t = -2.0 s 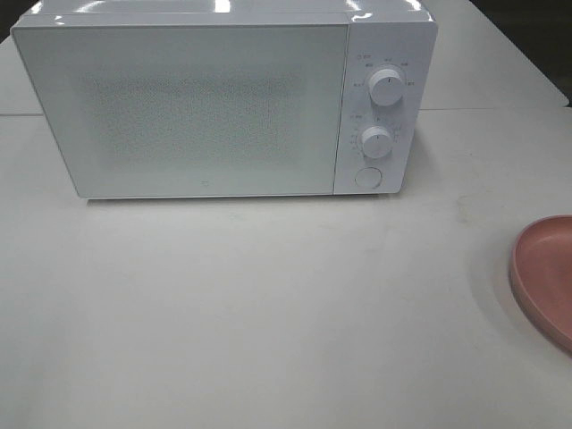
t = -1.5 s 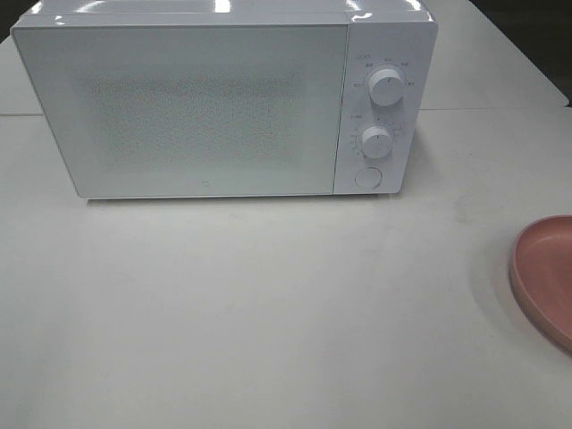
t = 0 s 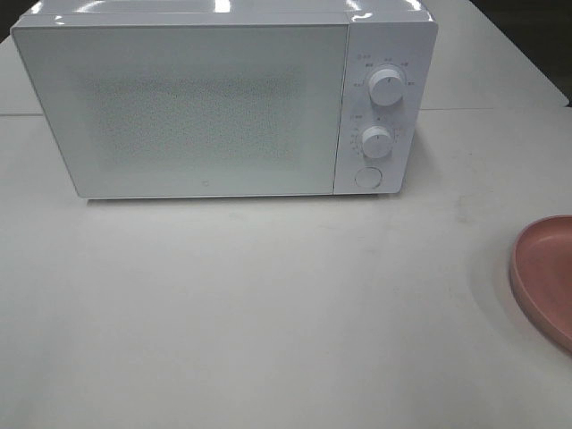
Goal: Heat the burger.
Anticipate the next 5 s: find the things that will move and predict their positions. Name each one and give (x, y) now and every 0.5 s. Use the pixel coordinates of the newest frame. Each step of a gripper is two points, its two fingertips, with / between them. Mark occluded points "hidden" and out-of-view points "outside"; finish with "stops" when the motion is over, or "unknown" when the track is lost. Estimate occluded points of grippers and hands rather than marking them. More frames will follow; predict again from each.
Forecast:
black robot gripper: outside outside (556, 100)/(565, 100) (536, 120)/(550, 119) (484, 152)/(499, 152) (418, 182)/(432, 185) (385, 182)/(397, 187) (376, 183)/(387, 188) (379, 195)/(390, 198) (395, 181)/(402, 186) (406, 202)/(408, 214)

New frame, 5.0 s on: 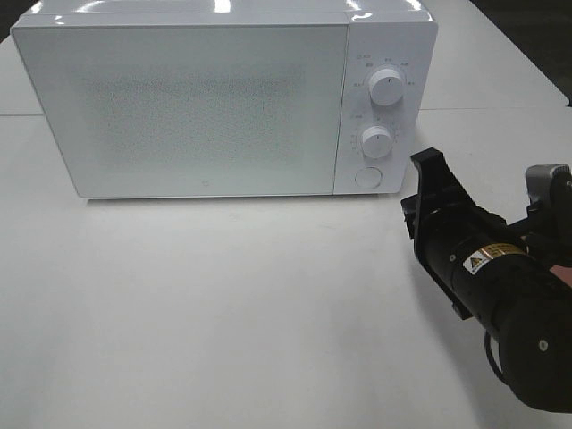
black robot gripper: (406, 202)/(408, 214) (396, 201)/(399, 213) (386, 200)/(389, 212) (375, 192)/(378, 204) (368, 191)/(370, 202) (368, 189)/(369, 199) (365, 175)/(367, 185) (364, 181)/(366, 190) (363, 176)/(365, 184) stops

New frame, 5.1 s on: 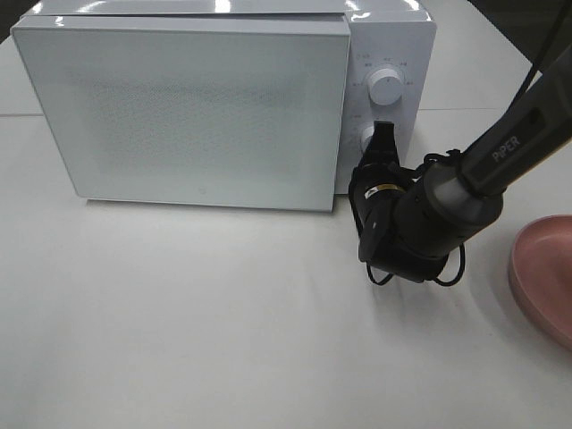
white microwave door: (191, 116) (154, 173) (136, 185) stops
black robot gripper: (361, 173)/(363, 181) (361, 173)/(363, 181) (361, 173)/(363, 181) (361, 181)/(363, 191) (364, 203)/(367, 212) (395, 227)/(401, 234) (452, 252)/(464, 262) (497, 269)/(527, 265) (484, 285)/(528, 270) (492, 303)/(533, 283) (489, 310)/(533, 288)

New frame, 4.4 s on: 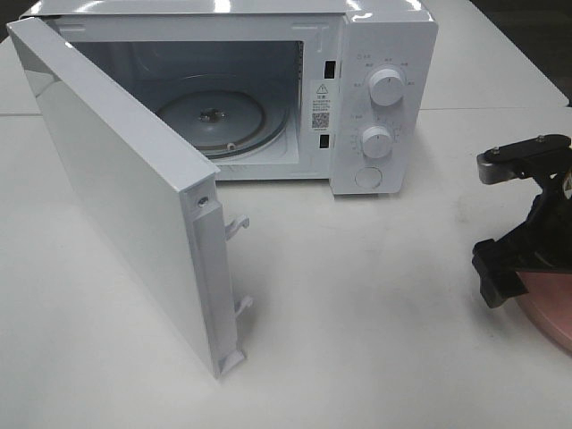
pink plate: (570, 288) (570, 288) (570, 288) (570, 288) (570, 287) (570, 282) (570, 273) (570, 260) (570, 254) (569, 255) (550, 260)
black robot gripper: (492, 301)/(533, 282) (490, 309)/(533, 287) (487, 316)/(534, 293) (515, 310)/(528, 299) (529, 310)/(539, 301) (547, 312)/(556, 302) (561, 307)/(568, 298) (562, 297)/(568, 289) (538, 302)/(546, 292) (520, 305)/(527, 295) (499, 314)/(505, 303)

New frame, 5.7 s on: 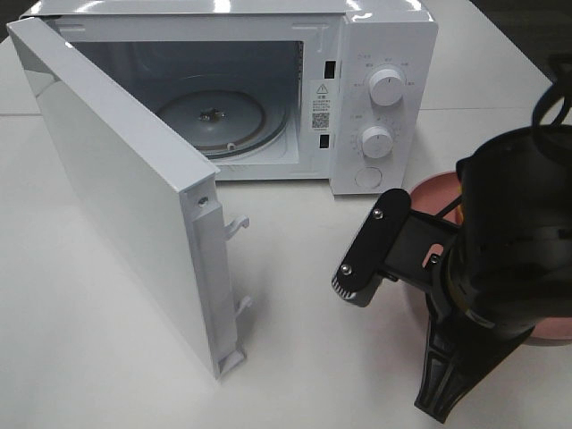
pink plate: (507, 257) (472, 245) (437, 232) (402, 219) (371, 220) (339, 221) (307, 222) (294, 222) (279, 205) (261, 176) (243, 157)
burger: (517, 211) (478, 199) (439, 186) (400, 174) (363, 176) (326, 178) (289, 181) (273, 180) (257, 162) (240, 135) (223, 119)
black robot gripper: (476, 318)/(480, 306) (458, 304)/(460, 292) (439, 291)/(440, 278) (420, 277)/(420, 264) (405, 270)/(405, 257) (389, 262)/(391, 250) (374, 255)/(376, 243) (368, 252)/(371, 240) (352, 233)/(354, 222) (323, 201)/(325, 190) (296, 180)/(298, 171)

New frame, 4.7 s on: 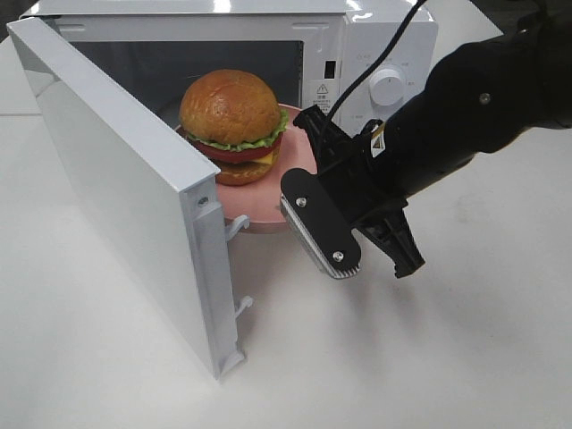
pink plate: (252, 167) (237, 151) (223, 139) (214, 128) (209, 119) (204, 109) stops
burger: (231, 128) (217, 113) (206, 107) (200, 97) (199, 83) (196, 73) (195, 76) (196, 79) stops
black robot gripper: (310, 190)/(313, 181) (286, 173)/(289, 164) (266, 161)/(269, 152) (253, 151)/(255, 142) (243, 143)/(245, 135) (234, 134)/(236, 126) (228, 133)/(230, 125) (226, 137)/(228, 123) (233, 165)/(231, 107) (241, 172)/(241, 91) (269, 165)/(272, 78)

